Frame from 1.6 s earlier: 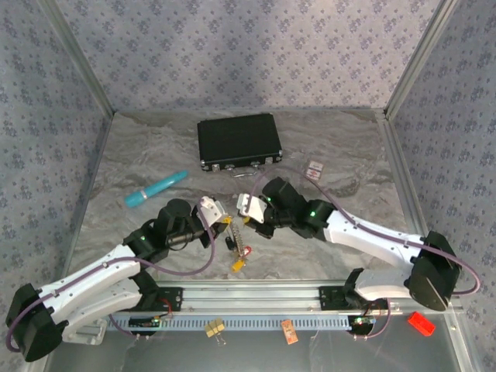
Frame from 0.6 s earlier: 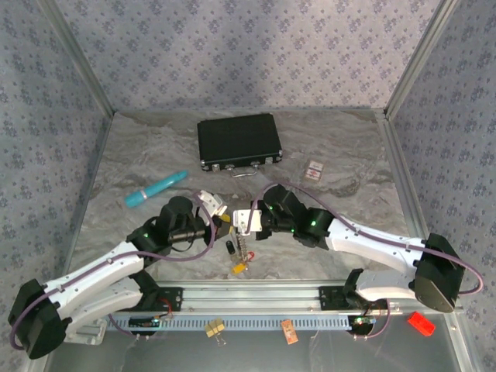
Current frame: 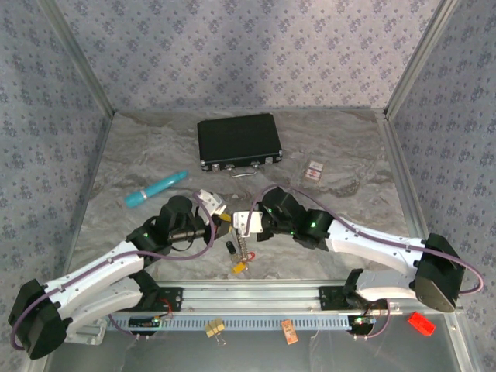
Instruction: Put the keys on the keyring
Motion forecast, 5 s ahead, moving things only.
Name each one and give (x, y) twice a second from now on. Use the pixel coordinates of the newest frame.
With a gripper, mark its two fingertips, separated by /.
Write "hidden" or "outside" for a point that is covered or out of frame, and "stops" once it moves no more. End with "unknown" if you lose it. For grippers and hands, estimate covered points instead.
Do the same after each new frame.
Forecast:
robot's right gripper: (241, 219)/(241, 218) (242, 218)/(242, 218) (241, 218)/(241, 218) (240, 218)/(240, 217) (240, 219)/(240, 219) (241, 222)/(241, 221) (239, 224)/(239, 224) (240, 237)/(239, 224) (247, 216)/(248, 207) (241, 219)/(242, 212) (240, 220)/(240, 219)

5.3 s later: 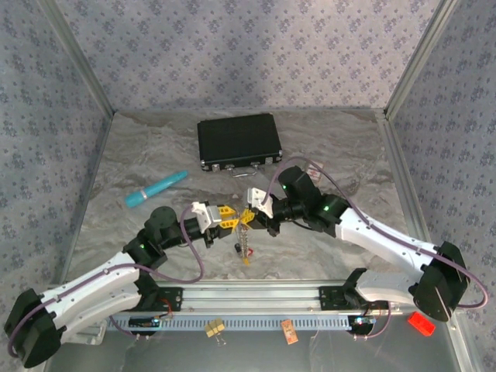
robot's left gripper: (236, 213)/(238, 220) (236, 216)/(238, 223) (238, 222)/(238, 222) (238, 222)/(238, 222) (238, 222)/(238, 222) (236, 216)/(238, 222) (237, 219)/(239, 225) stops

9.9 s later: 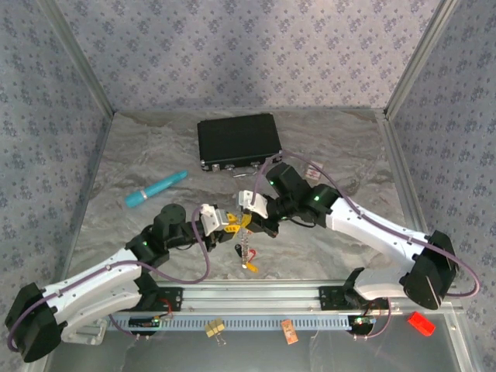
robot's right gripper: (243, 226)/(243, 225) (243, 227)/(243, 227) (245, 231)/(245, 221) (247, 227)/(247, 222) (246, 224)/(246, 224) (247, 223)/(249, 215) (243, 220)/(244, 213) (245, 225)/(246, 219) (243, 221)/(243, 221) (244, 220)/(244, 220) (247, 223)/(247, 215)

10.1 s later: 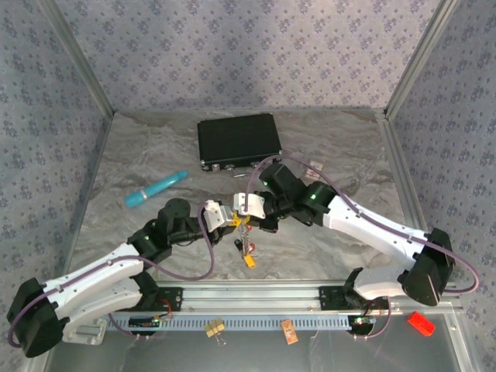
key with red tag: (248, 226) (247, 223) (245, 220) (244, 217) (244, 218) (243, 217) (243, 212) (242, 216) (245, 220) stops
robot's left gripper: (240, 219)/(240, 220) (240, 219)/(240, 219) (238, 213)/(238, 213) (237, 212)/(237, 212) (237, 212)/(237, 212) (237, 211)/(237, 211) (238, 210)/(238, 210) (239, 212)/(239, 212) (242, 219)/(242, 219) stops
robot's right gripper: (245, 220)/(245, 220) (251, 218)/(253, 207) (249, 199)/(255, 196) (243, 210)/(251, 207) (240, 210)/(245, 208) (243, 208)/(243, 208) (244, 210)/(245, 210) (259, 218)/(264, 211) (252, 227)/(254, 217) (246, 230)/(248, 218) (244, 232)/(246, 218)

